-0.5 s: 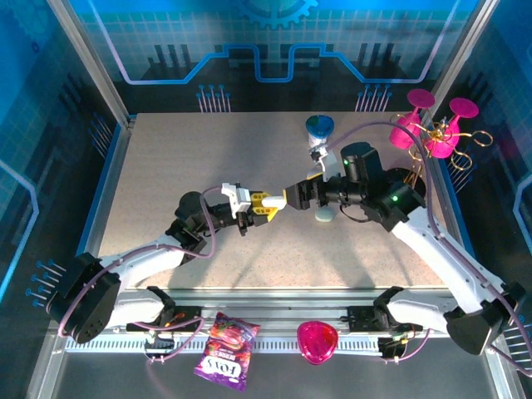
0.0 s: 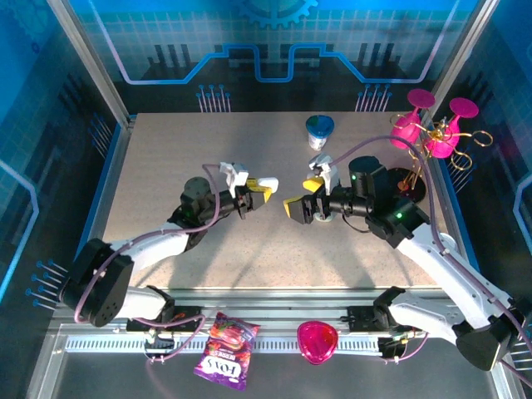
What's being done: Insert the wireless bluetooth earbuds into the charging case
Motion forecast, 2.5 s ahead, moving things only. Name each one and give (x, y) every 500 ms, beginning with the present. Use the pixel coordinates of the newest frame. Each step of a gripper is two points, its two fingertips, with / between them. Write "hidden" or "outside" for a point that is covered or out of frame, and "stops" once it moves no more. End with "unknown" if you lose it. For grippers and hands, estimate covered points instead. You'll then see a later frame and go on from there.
white earbud charging case: (267, 185) (263, 197) (260, 205) stops
robot's left gripper: (267, 185)/(270, 189) (255, 196)/(258, 195) (249, 207)/(264, 202) (212, 188)/(239, 186) (178, 182)/(208, 181) (167, 190)/(195, 187)
robot's right gripper: (286, 203)/(304, 186) (287, 210)/(307, 193) (288, 210)/(308, 193) (314, 195)/(342, 185) (343, 195)/(373, 191) (345, 192)/(373, 188)

